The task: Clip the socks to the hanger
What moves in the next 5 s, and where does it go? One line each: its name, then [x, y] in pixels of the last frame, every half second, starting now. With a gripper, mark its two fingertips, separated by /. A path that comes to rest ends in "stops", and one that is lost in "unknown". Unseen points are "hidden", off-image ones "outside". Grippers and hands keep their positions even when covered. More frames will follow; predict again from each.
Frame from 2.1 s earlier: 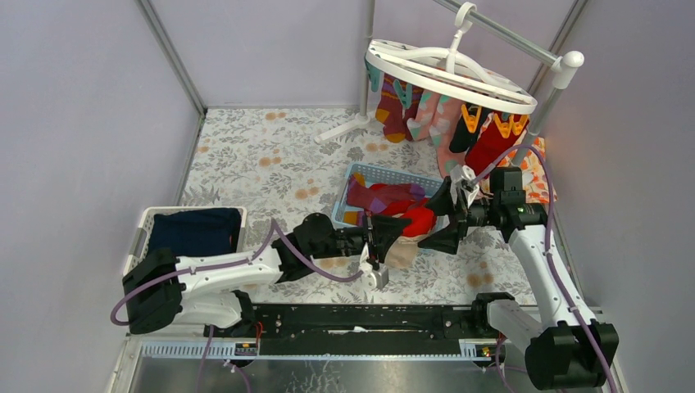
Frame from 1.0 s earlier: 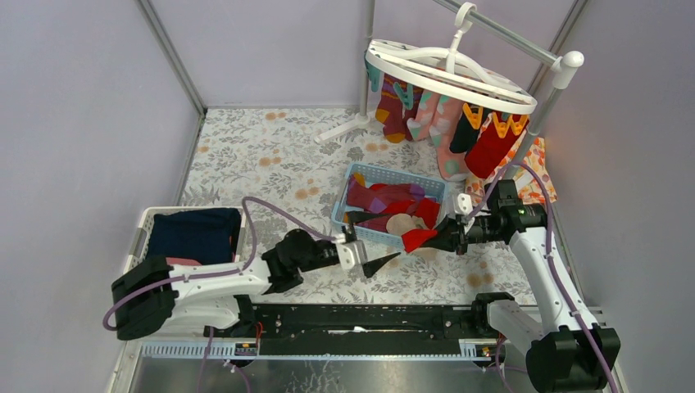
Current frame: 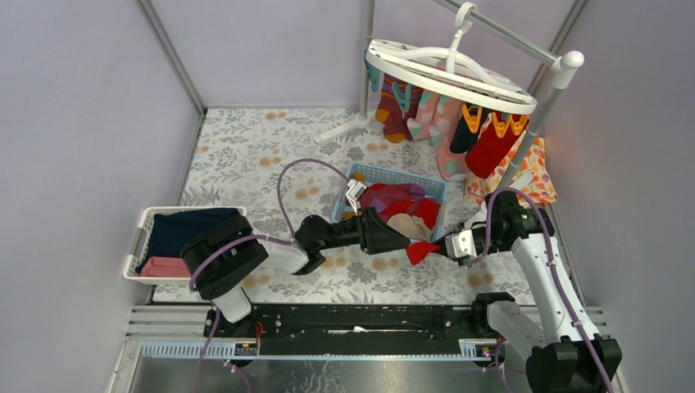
red and beige sock: [420, 252] [422, 252] [423, 250] [423, 241] [422, 231] [422, 228] [418, 236] [417, 241] [416, 242] [416, 242] [413, 230]
robot's left gripper: [410, 238]/[409, 240] [412, 246]/[412, 248] [417, 249]/[417, 250] [412, 238]/[412, 238] [406, 225]/[406, 225] [409, 221]/[409, 221] [385, 220]/[395, 251] [401, 227]/[409, 251] [413, 232]/[417, 246] [417, 239]/[417, 239] [413, 218]/[413, 218]
robot's right gripper: [423, 250]/[423, 250] [423, 250]/[423, 250] [423, 247]/[423, 247] [427, 263]/[423, 225] [426, 254]/[423, 216] [423, 236]/[423, 227] [425, 236]/[425, 236] [426, 242]/[426, 242] [426, 243]/[426, 243] [426, 244]/[426, 243] [446, 223]/[453, 194]

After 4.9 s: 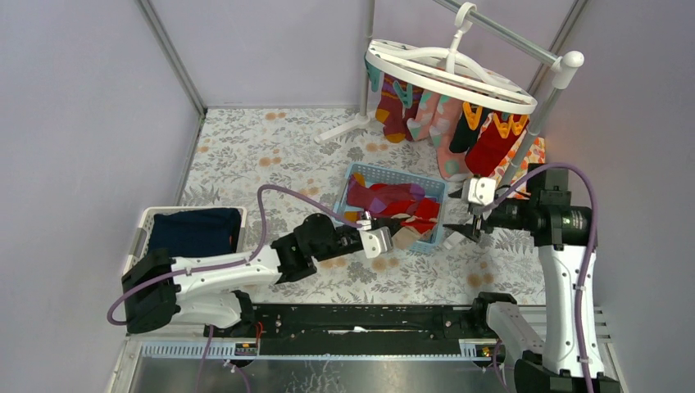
red and beige sock: [412, 231] [423, 225] [433, 218] [436, 218] [438, 220] [438, 220] [438, 221] [455, 212] [471, 182] [482, 176] [484, 174]
robot's left gripper: [412, 221]/[412, 221] [423, 211]/[423, 211] [441, 197]/[441, 197] [440, 203]/[440, 203] [440, 204]/[440, 204] [440, 205]/[440, 205] [441, 207]/[441, 207] [459, 194]/[459, 194] [470, 156]/[470, 156] [484, 150]/[484, 150] [487, 146]/[487, 146]
robot's right gripper: [444, 226]/[449, 197] [482, 179]/[501, 166] [515, 161]/[550, 152] [506, 137]/[536, 127] [501, 128]/[527, 116] [502, 123]/[522, 114] [507, 119]/[518, 115] [506, 120]/[516, 116] [500, 123]/[509, 118] [495, 126]/[504, 121] [493, 128]/[500, 123]

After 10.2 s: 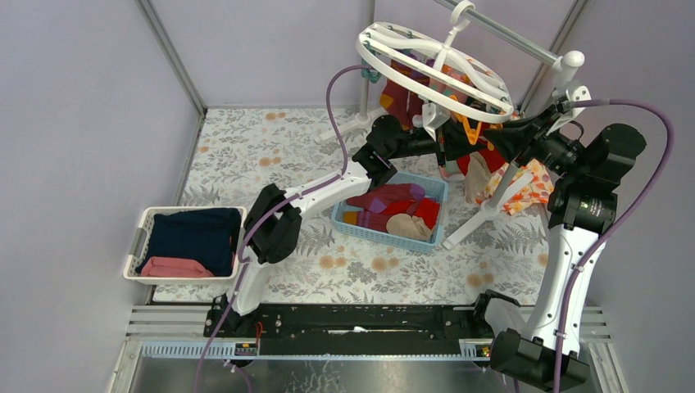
red and beige sock: [480, 170] [484, 174] [492, 179] [490, 175] [489, 170] [488, 166] [492, 162] stops
robot's left gripper: [484, 137]/[484, 137] [484, 140]/[484, 140] [481, 138]/[482, 144] [440, 154]/[448, 177] [382, 183]/[395, 205] [350, 191]/[365, 203] [380, 198]/[399, 208] [401, 211]/[420, 218] [400, 214]/[417, 218] [405, 216]/[406, 216] [404, 191]/[404, 191]
robot's right gripper: [486, 131]/[493, 125] [486, 131]/[493, 126] [478, 140]/[502, 122] [482, 161]/[517, 138] [460, 221]/[484, 196] [446, 244]/[459, 216] [435, 246]/[447, 220] [443, 241]/[460, 217] [443, 241]/[460, 217] [443, 241]/[460, 217] [437, 245]/[451, 217]

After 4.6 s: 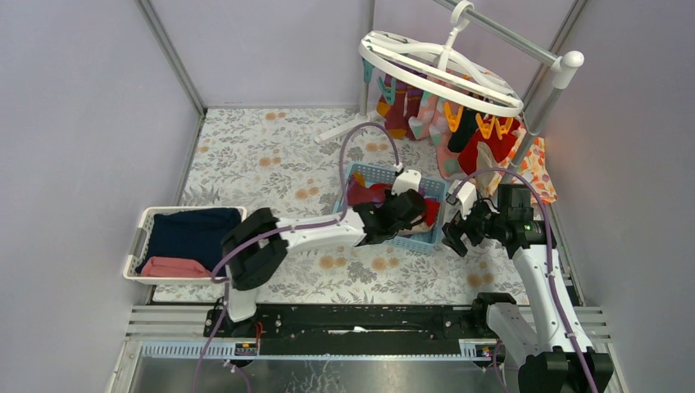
red and beige sock: [415, 219] [407, 206] [406, 197] [405, 191] [403, 189] [407, 201] [409, 222] [408, 224] stops
robot's left gripper: [404, 211]/[404, 211] [401, 183]/[401, 183] [403, 167]/[403, 167] [412, 161]/[412, 161] [411, 158]/[411, 158] [411, 164]/[411, 164] [367, 186]/[382, 194] [387, 248]/[392, 282] [391, 237]/[399, 258] [398, 232]/[404, 242] [394, 227]/[394, 227]
robot's right gripper: [443, 242]/[460, 217] [434, 249]/[445, 219] [420, 242]/[426, 211] [409, 228]/[417, 207] [407, 228]/[413, 209] [409, 222]/[409, 221] [408, 239]/[408, 239] [406, 229]/[406, 229] [405, 225]/[405, 225] [405, 225]/[405, 225] [411, 237]/[413, 216]

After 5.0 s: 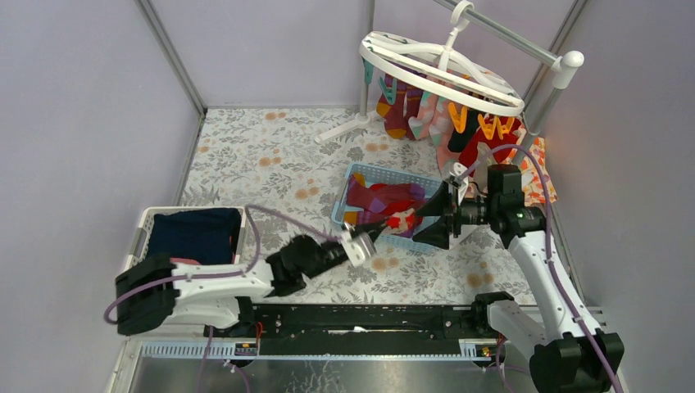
red and beige sock: [403, 223] [404, 240] [410, 255] [416, 246] [419, 244] [419, 245] [419, 245] [416, 239] [410, 231] [412, 231] [416, 228]
robot's left gripper: [392, 222]/[392, 222] [403, 224]/[403, 224] [411, 237]/[411, 237] [416, 234]/[417, 237] [384, 232]/[386, 260] [403, 219]/[405, 245] [411, 232]/[412, 238] [408, 233]/[408, 233] [410, 219]/[410, 219] [412, 220]/[412, 220] [415, 214]/[415, 214]
robot's right gripper: [413, 238]/[415, 214] [430, 253]/[432, 215] [427, 248]/[429, 216] [424, 236]/[424, 236] [426, 240]/[426, 240] [426, 239]/[426, 239] [426, 239]/[426, 239] [433, 238]/[436, 218] [467, 203]/[495, 174] [487, 149]/[512, 144] [493, 141]/[525, 133]

